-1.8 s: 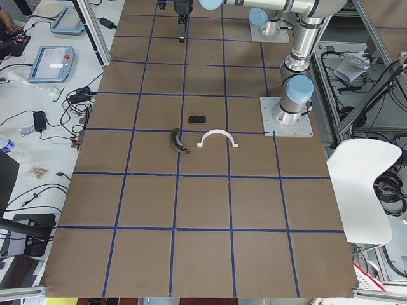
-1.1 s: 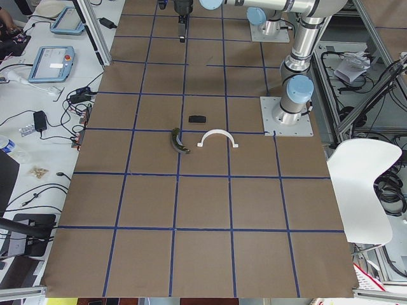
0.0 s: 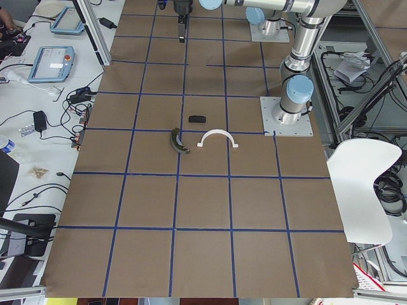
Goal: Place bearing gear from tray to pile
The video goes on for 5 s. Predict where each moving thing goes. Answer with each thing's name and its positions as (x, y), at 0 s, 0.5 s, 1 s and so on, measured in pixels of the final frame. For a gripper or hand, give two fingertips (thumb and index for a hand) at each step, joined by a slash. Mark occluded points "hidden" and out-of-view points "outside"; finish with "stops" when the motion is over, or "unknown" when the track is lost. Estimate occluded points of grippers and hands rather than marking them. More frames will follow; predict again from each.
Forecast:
robot's right gripper: outside outside outside outside outside outside outside outside outside (182, 10)/(182, 8) (185, 32)/(186, 29)

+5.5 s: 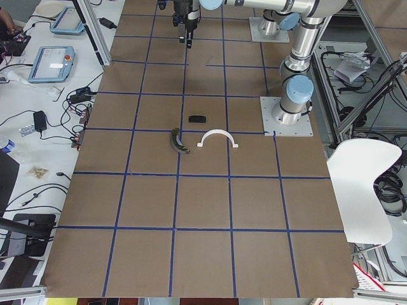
small black bearing gear: (189, 47) (191, 58) (191, 63) (190, 65) stops
robot's left gripper: (182, 43)/(184, 30) (182, 43)/(184, 30) (182, 43)/(184, 30) (182, 43)/(184, 30) (181, 48)/(182, 35) (180, 53)/(181, 42) (188, 64)/(189, 53) (192, 69)/(193, 58) (190, 70)/(191, 60) (189, 70)/(190, 60) (190, 68)/(190, 63)
robot's right gripper: (190, 48)/(191, 46) (192, 60)/(192, 58) (191, 61)/(192, 55) (184, 39)/(183, 29) (186, 1)/outside outside outside outside outside outside outside

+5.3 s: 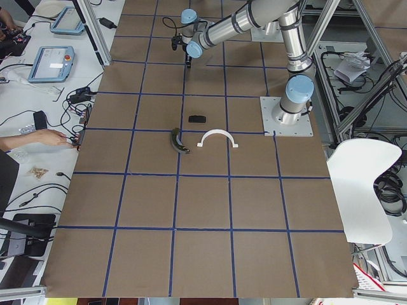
small black bearing gear: (189, 66) (182, 68) (175, 69) (171, 90) (176, 105) (185, 116) (193, 128) (194, 129) stops
small black bearing gear: hidden hidden hidden hidden hidden hidden (184, 30) (190, 43) (195, 57) hidden hidden
clear plastic water bottle: (11, 149) (11, 148) (11, 148) (11, 147) (12, 143) (13, 137) (14, 132) stops
hand on the left: (71, 146)/(70, 140) (55, 137)/(60, 134) (39, 128)/(51, 127) outside outside outside outside outside outside outside outside
robot's left gripper: (190, 67)/(190, 64) (185, 61)/(185, 58) (176, 69)/(176, 66) (170, 90)/(171, 86) (178, 117)/(179, 114) (189, 128)/(190, 125) (195, 129)/(196, 125) (194, 133)/(196, 120) (190, 131)/(193, 116) (187, 126)/(189, 111) (186, 108)/(188, 94)
robot's right gripper: outside outside outside outside outside (182, 4)/(182, 2) (185, 29)/(186, 27) (196, 50)/(196, 47) (199, 62)/(199, 59) (196, 63)/(196, 56) (184, 34)/(184, 24)

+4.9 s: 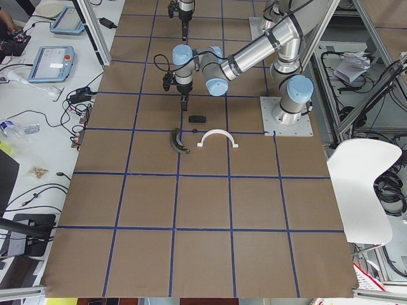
small black bearing gear: hidden hidden hidden (197, 70) (197, 70) (198, 71) (200, 72) (199, 71) (198, 69) (195, 70) (188, 79)
robot's left gripper: (186, 112)/(188, 98) (191, 88)/(192, 76) (199, 71)/(200, 60) (200, 67)/(201, 56) (200, 69)/(200, 58) (201, 72)/(201, 61) (201, 73)/(201, 63) (200, 72)/(200, 65) (199, 70)/(199, 67) (197, 69)/(197, 65) (189, 76)/(190, 72)
robot's right gripper: (185, 40)/(185, 30) (178, 2)/outside outside outside outside outside stops

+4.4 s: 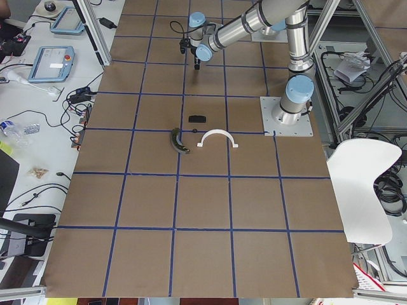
small black bearing gear: (197, 68) (190, 77) (183, 87) (187, 107) (192, 119) (198, 128) stops
robot's left gripper: (198, 69)/(198, 65) (191, 73)/(192, 69) (185, 88)/(186, 84) (188, 108)/(190, 104) (198, 122)/(200, 117) (202, 126)/(203, 122) (200, 128)/(204, 115) (190, 108)/(194, 94) (186, 65)/(189, 52) (190, 47)/(194, 35) (191, 46)/(195, 33)

